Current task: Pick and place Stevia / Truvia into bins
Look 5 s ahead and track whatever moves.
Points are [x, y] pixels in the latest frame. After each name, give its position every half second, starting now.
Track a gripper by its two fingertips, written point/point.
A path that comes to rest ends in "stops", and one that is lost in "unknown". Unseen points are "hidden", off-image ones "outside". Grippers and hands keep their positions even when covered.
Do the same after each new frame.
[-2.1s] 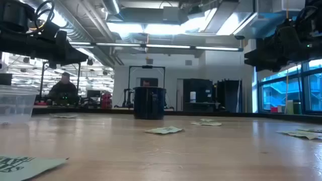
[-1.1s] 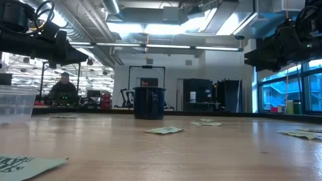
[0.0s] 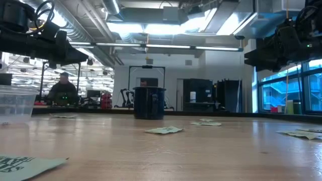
robot's right gripper: [239, 54]/[240, 60] [239, 53]/[240, 61] [239, 52]/[240, 62] [239, 51]/[240, 62] [239, 42]/[240, 52] [228, 38]/[231, 47] [206, 62]/[213, 69] [198, 96]/[207, 101] [197, 112]/[205, 116] [197, 114]/[204, 117] [202, 117]/[207, 119]

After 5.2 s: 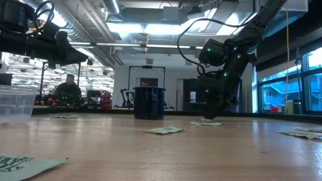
green sweetener packet: [207, 120] [208, 118] [211, 108] [230, 75] [314, 52] hidden hidden hidden hidden hidden hidden
robot's right gripper: [203, 117]/[207, 119] [205, 118]/[206, 119] [205, 115]/[205, 115] [225, 73]/[225, 73] [320, 51]/[320, 51] outside outside outside outside outside [282, 92]/[281, 93]

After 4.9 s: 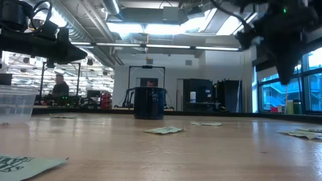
robot's right gripper: [278, 83]/[278, 84] [289, 112]/[288, 112] [290, 117]/[290, 117] [297, 131]/[297, 130] [297, 127]/[297, 127] [305, 75]/[305, 75] outside outside outside outside [307, 66]/[308, 67]

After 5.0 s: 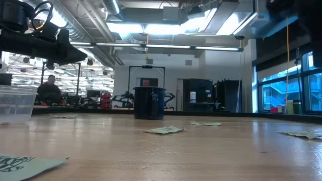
green sweetener packet: [302, 134] [302, 134] [303, 134] [304, 134] [303, 133] [302, 133] [300, 133] [298, 134] [298, 134] [285, 117] hidden
robot's right gripper: [307, 66]/[308, 67] [280, 102]/[280, 103] [284, 129]/[282, 129] [289, 132]/[288, 131] [286, 131]/[286, 131] [284, 131]/[284, 131] [283, 131]/[283, 131] [282, 131]/[284, 131] [280, 130]/[280, 130] [266, 99]/[266, 99] [319, 49]/[319, 49]

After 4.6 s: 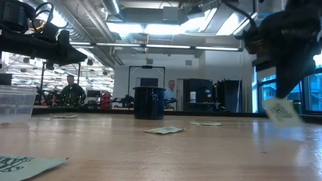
robot's right gripper: [270, 94]/[270, 94] outside outside outside outside outside [251, 56]/[255, 60] [212, 90]/[217, 92] [208, 117]/[214, 117] [209, 118]/[215, 119] [218, 126]/[222, 126]

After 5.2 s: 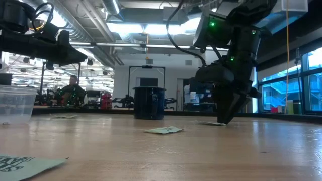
green sweetener packet: [212, 123] [217, 123] [226, 121] [225, 124] [225, 124] [225, 124] [226, 124] [230, 123] stops
robot's right gripper: [220, 126]/[223, 126] [224, 127]/[224, 127] [228, 111]/[228, 111] [220, 102]/[221, 102] [224, 106]/[229, 107] [222, 118]/[231, 120] [226, 120]/[234, 122] [231, 121]/[233, 122] stops

